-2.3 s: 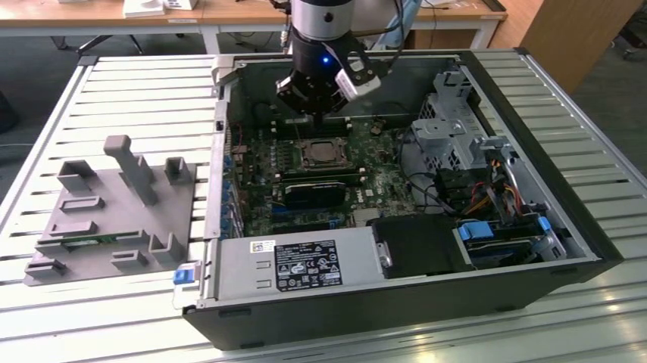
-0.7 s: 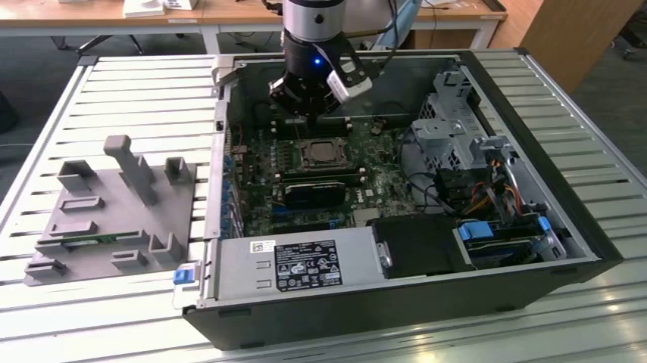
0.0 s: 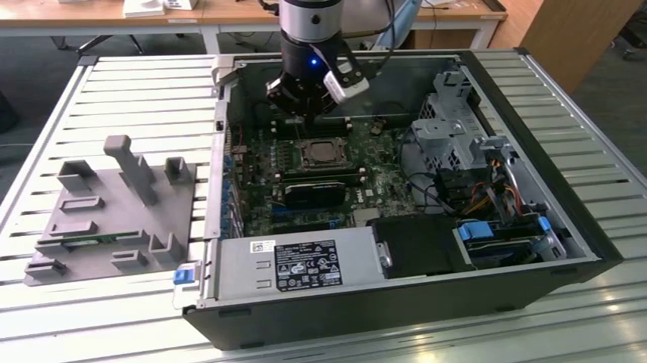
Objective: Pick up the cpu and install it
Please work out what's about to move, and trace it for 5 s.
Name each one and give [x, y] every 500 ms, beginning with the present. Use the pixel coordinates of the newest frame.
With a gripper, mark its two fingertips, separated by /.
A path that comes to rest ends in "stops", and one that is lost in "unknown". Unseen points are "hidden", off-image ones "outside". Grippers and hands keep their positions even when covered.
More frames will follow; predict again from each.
gripper: [309, 139]/[308, 139] [307, 139]/[307, 139] [304, 140]/[304, 140] [300, 140]/[300, 140] [295, 139]/[295, 139] [291, 138]/[291, 138] [288, 137]/[288, 137] stops

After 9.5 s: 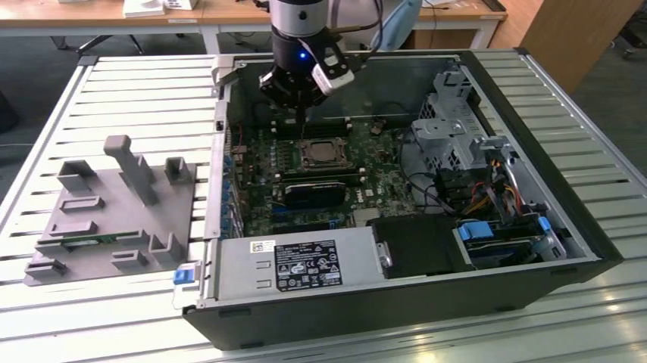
metal CPU socket lever: [302, 131] [317, 132] stops

